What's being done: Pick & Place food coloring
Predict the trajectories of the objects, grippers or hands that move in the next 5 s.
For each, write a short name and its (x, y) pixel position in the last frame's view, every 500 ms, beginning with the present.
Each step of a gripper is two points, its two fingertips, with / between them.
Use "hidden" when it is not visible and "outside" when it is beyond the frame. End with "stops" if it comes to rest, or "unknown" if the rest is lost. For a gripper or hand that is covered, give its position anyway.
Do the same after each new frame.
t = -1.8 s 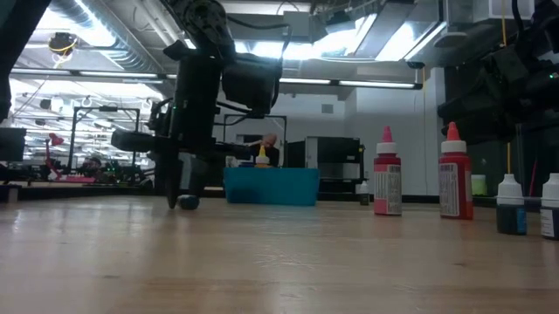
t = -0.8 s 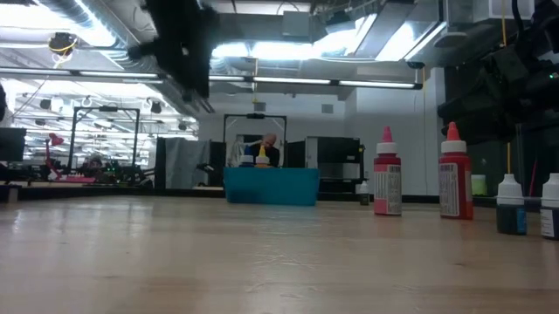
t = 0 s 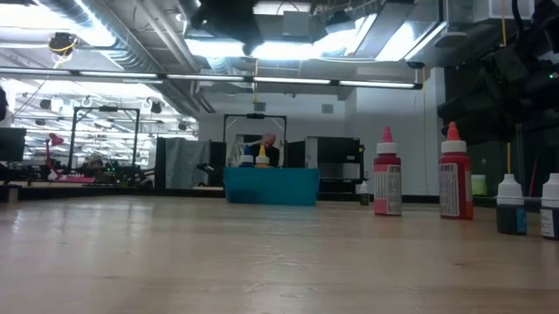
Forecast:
small teal food coloring bottle: (227, 37) (261, 109) hidden hidden hidden hidden hidden hidden hidden hidden hidden
robot's left gripper: (257, 44)/(261, 43) (269, 104)/(274, 104) (265, 154)/(270, 155) (266, 162)/(271, 162) (259, 171)/(264, 172) (260, 173)/(268, 173) (268, 162)/(280, 162) (285, 97)/(297, 93) (244, 58)/(254, 50) (179, 84)/(184, 74) (158, 117)/(158, 101)

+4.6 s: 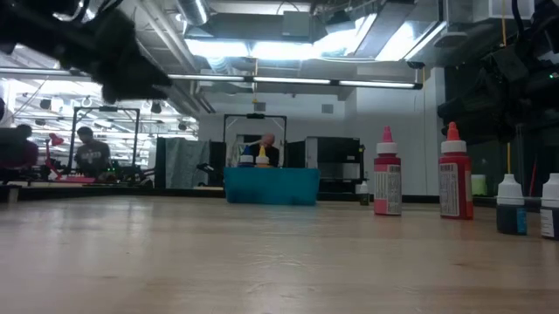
robot's left gripper: (169, 96)/(174, 84) (158, 114)/(157, 98) (158, 97)/(157, 86) (157, 86)/(155, 77) stops
robot's right gripper: (441, 116)/(446, 134) (441, 116)/(446, 134) (441, 116)/(446, 134) (441, 116)/(446, 134) (441, 116)/(446, 134) (441, 116)/(446, 134) (440, 113)/(447, 136) (439, 112)/(446, 132) (434, 41)/(441, 59) (412, 15)/(435, 27) (397, 55)/(421, 59)

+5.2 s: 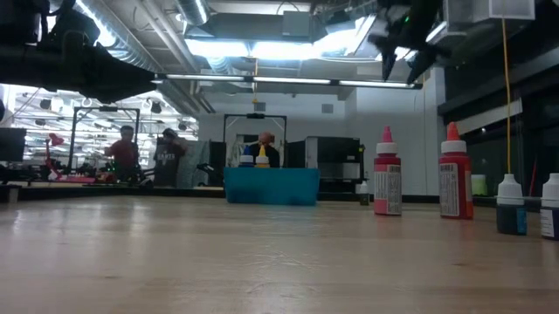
small red food coloring bottle: hidden hidden hidden hidden hidden hidden hidden (307, 122) (281, 153) hidden hidden
robot's right gripper: (388, 82)/(412, 86) (387, 147)/(412, 148) (381, 182)/(406, 183) (378, 194)/(404, 194) (385, 194)/(401, 194) (392, 194)/(398, 194) (379, 161)/(383, 161) (319, 116)/(322, 118) (277, 149)/(280, 150) (265, 173)/(268, 173) (263, 179)/(269, 178)

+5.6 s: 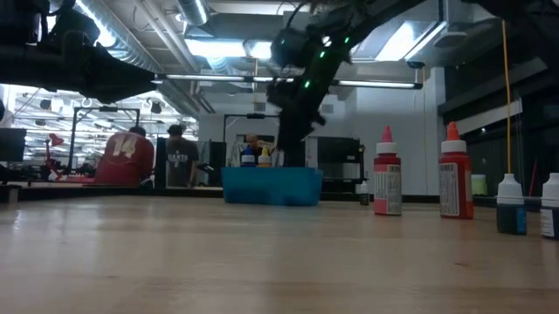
small green food coloring bottle: (364, 194) (364, 194) (364, 194) (364, 194) (364, 194) (356, 175) (332, 138) (305, 137) (288, 136) hidden hidden
robot's right gripper: (278, 151)/(284, 151) (326, 135)/(337, 136) (349, 172)/(371, 172) (353, 193)/(375, 194) (355, 193)/(371, 194) (360, 186)/(364, 186) (330, 124)/(334, 125) (304, 108)/(307, 108) (278, 147)/(282, 148) (275, 178)/(278, 178) (275, 180)/(282, 179)

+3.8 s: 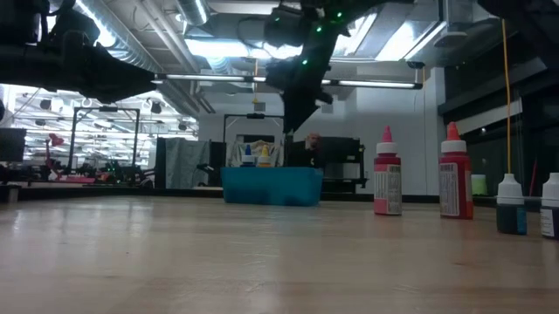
robot's right gripper: (288, 131)/(292, 131) (274, 169)/(277, 169) (275, 180)/(280, 179) (277, 161)/(285, 160) (292, 107)/(302, 111) (338, 73)/(343, 91) (410, 117)/(399, 134) (467, 169)/(456, 171) (524, 187)/(509, 185) (521, 197)/(506, 193) (534, 198)/(526, 196)

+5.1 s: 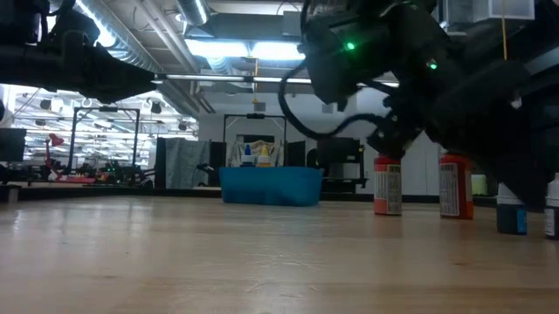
small blue-labeled food coloring bottle: (511, 206) (507, 206) (504, 206) (504, 206) (495, 186) (427, 128) (336, 103) (314, 143) (293, 168) hidden hidden
robot's right gripper: (550, 203)/(541, 200) (537, 212)/(530, 209) (539, 212)/(529, 208) (519, 212)/(510, 209) (513, 214)/(508, 211) (430, 107)/(431, 111) (334, 97)/(339, 99) (312, 144)/(315, 145) (296, 163)/(299, 163) (300, 186)/(303, 185) (303, 194)/(306, 192)

